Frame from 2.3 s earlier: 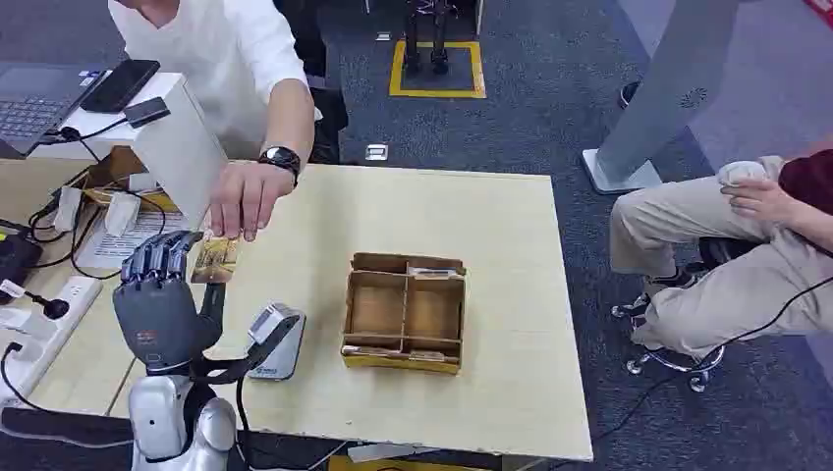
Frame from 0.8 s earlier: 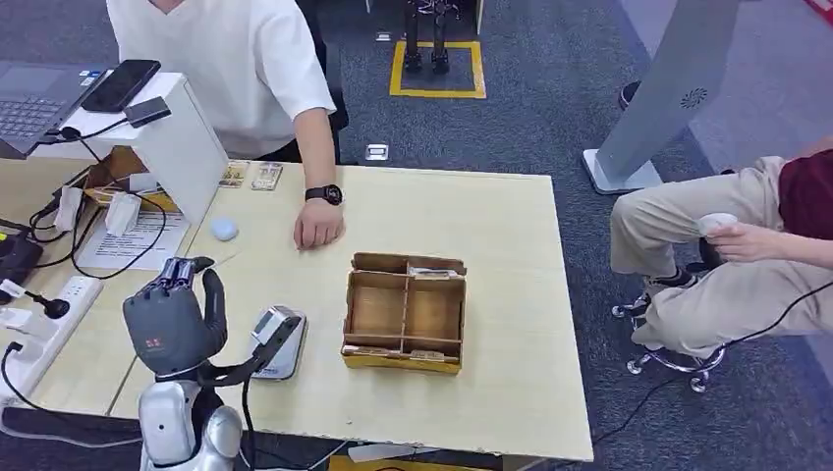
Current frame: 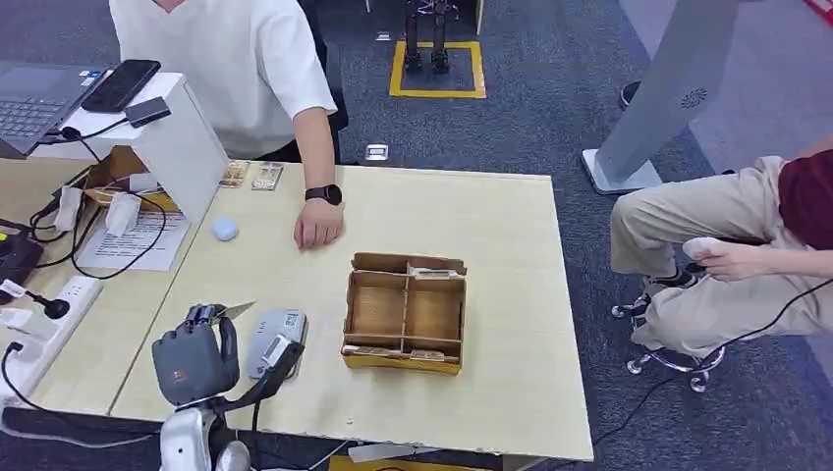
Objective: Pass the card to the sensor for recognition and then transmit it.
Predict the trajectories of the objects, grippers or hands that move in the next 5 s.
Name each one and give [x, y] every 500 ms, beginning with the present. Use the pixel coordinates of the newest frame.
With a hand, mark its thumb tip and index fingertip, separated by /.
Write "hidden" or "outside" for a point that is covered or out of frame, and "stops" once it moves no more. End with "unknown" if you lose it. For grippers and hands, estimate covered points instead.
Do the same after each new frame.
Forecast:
yellow picture card: [234, 312] [246, 329] [252, 336] [258, 341] [263, 346] [269, 351] [264, 345] [230, 280] [236, 291] [258, 319] [278, 337]
grey card reader: [277, 344] [277, 344] [280, 344] [285, 346] [297, 351] [308, 356] [306, 347] [281, 329] [281, 333] stops
white handheld controller: [704, 251] [705, 254] [705, 256] [707, 254] [715, 243] [722, 232] [742, 211] [735, 213] [716, 227] [707, 236] [707, 238]
robot hand: [224, 317]/[224, 308] [236, 333]/[236, 324] [246, 341]/[246, 332] [254, 346]/[254, 336] [261, 350]/[261, 340] [268, 354]/[268, 344] [262, 349]/[260, 340] [216, 290]/[217, 281] [225, 299]/[228, 289] [252, 324]/[254, 315] [275, 341]/[277, 332]
human hand on the left: [298, 234]/[301, 248] [298, 234]/[301, 248] [298, 234]/[301, 248] [297, 241]/[301, 256] [292, 274]/[303, 291] [288, 307]/[306, 327] [281, 302]/[294, 321] [259, 285]/[263, 307] [261, 278]/[267, 299] [260, 280]/[270, 302] [259, 283]/[273, 306]
human hand on the right: [704, 242]/[691, 255] [707, 247]/[693, 258] [708, 249]/[694, 260] [710, 248]/[695, 258] [717, 238]/[702, 248] [725, 229]/[708, 238] [742, 212]/[724, 223] [735, 215]/[717, 225] [719, 224]/[702, 234] [710, 231]/[697, 242] [709, 233]/[697, 245]

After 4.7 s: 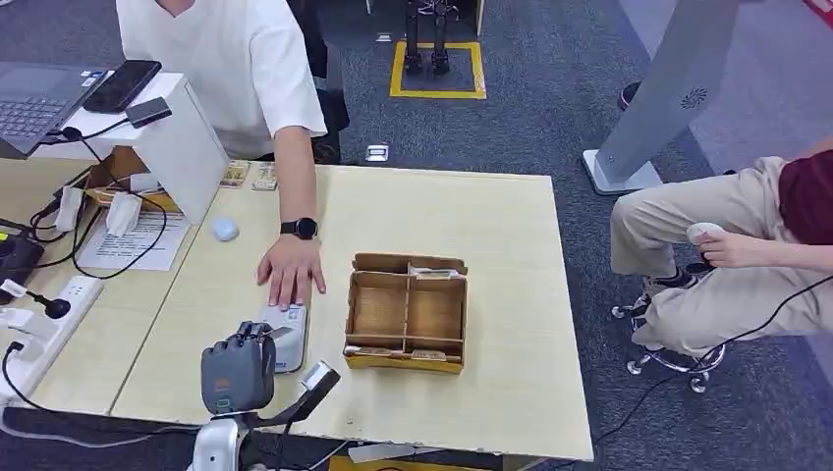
yellow picture card: [272, 334] [282, 340] [294, 344] [300, 344] [299, 332] [289, 302] [256, 258] [254, 237] [258, 214] [261, 190] [264, 180]
grey card reader: [281, 337] [282, 338] [287, 338] [294, 338] stops
white handheld controller: [707, 238] [707, 238] [706, 239] [709, 232] [720, 204] [735, 161] [699, 148] [692, 148] [733, 153] [774, 158] hidden
robot hand: [267, 338]/[268, 329] [281, 344]/[284, 334] [293, 348]/[295, 338] [300, 351]/[302, 340] [295, 338]/[298, 327] [279, 304]/[281, 295] [245, 265]/[247, 256] [243, 246]/[246, 237] [252, 246]/[222, 215] [260, 246]/[197, 193] [250, 250]/[166, 193]
human hand on the left: [259, 282]/[272, 306] [259, 284]/[273, 306] [258, 287]/[277, 306] [261, 289]/[283, 307] [264, 289]/[287, 304] [265, 286]/[288, 301] [247, 221]/[263, 264] [262, 229]/[252, 242] [265, 201]/[260, 214] [269, 173]/[267, 187] [266, 163]/[266, 180]
human hand on the right: [709, 233]/[698, 245] [709, 233]/[696, 245] [708, 233]/[696, 245] [711, 228]/[697, 240] [722, 204]/[705, 213] [735, 163]/[716, 170] [700, 146]/[682, 156] [695, 146]/[675, 156] [732, 149]/[711, 161] [770, 152]/[746, 166] [800, 156]/[780, 171]

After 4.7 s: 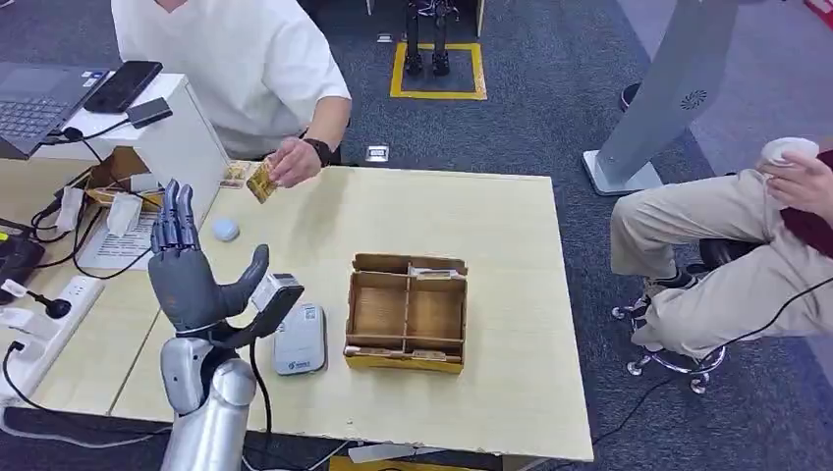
white handheld controller: [790, 160] hidden hidden hidden [815, 169] [815, 171] [811, 173] [792, 179] [776, 185] stops
robot hand: [263, 246]/[187, 185] [242, 253]/[151, 199] [238, 269]/[140, 216] [300, 317]/[227, 249] [362, 365]/[314, 281] [366, 369]/[352, 294] [364, 370]/[370, 303] [372, 379]/[385, 313] [375, 392]/[398, 330] [365, 382]/[389, 320] [356, 364]/[373, 300]
human hand on the left: [271, 161]/[269, 176] [264, 165]/[263, 182] [263, 174]/[266, 192] [291, 207]/[309, 216] [319, 239]/[352, 240] [341, 258]/[362, 259] [337, 267]/[356, 260] [332, 279]/[353, 265] [334, 286]/[354, 272] stops
human hand on the right: [785, 154]/[760, 168] [809, 158]/[794, 174] [827, 160]/[819, 177] [818, 152]/[808, 169] [809, 143]/[797, 162] [807, 144]/[794, 162] [802, 147]/[788, 163] [781, 155]/[768, 169] [766, 162]/[751, 176] stops

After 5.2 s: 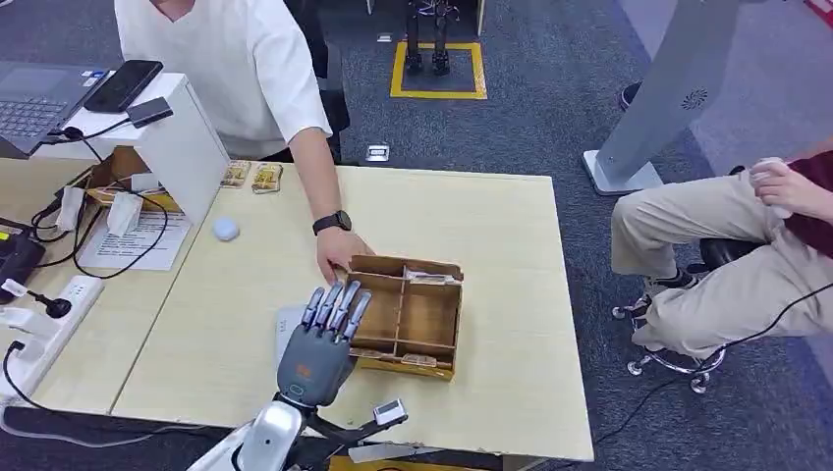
yellow picture card: [364, 356] hidden hidden hidden [364, 356] [364, 356] hidden hidden hidden [336, 322] [305, 296]
white handheld controller: [773, 187] [769, 191] [766, 194] [762, 197] [762, 198] [761, 198] [760, 197] [772, 186] [784, 175] [784, 156] [753, 148]
robot hand: [354, 358]/[368, 294] [363, 372]/[384, 312] [371, 386]/[400, 331] [373, 387]/[401, 331] [368, 382]/[391, 322] [366, 379]/[384, 326] [364, 368]/[371, 353] [360, 355]/[367, 341] [356, 341]/[362, 330] [327, 321]/[332, 310] [291, 292]/[295, 281]
human hand on the left: [333, 285]/[354, 272] [334, 285]/[355, 272] [335, 286]/[355, 272] [339, 284]/[355, 272] [339, 285]/[355, 272] [337, 286]/[355, 272] [334, 285]/[352, 272] [333, 282]/[354, 273] [331, 278]/[357, 274] [320, 254]/[346, 261] [304, 248]/[332, 260]
human hand on the right: [763, 165]/[751, 181] [759, 168]/[747, 182] [755, 171]/[743, 183] [752, 174]/[740, 187] [753, 176]/[740, 189] [751, 177]/[739, 190] [750, 178]/[737, 190] [761, 170]/[747, 181] [771, 161]/[756, 172] [785, 144]/[758, 153] [770, 136]/[731, 145]

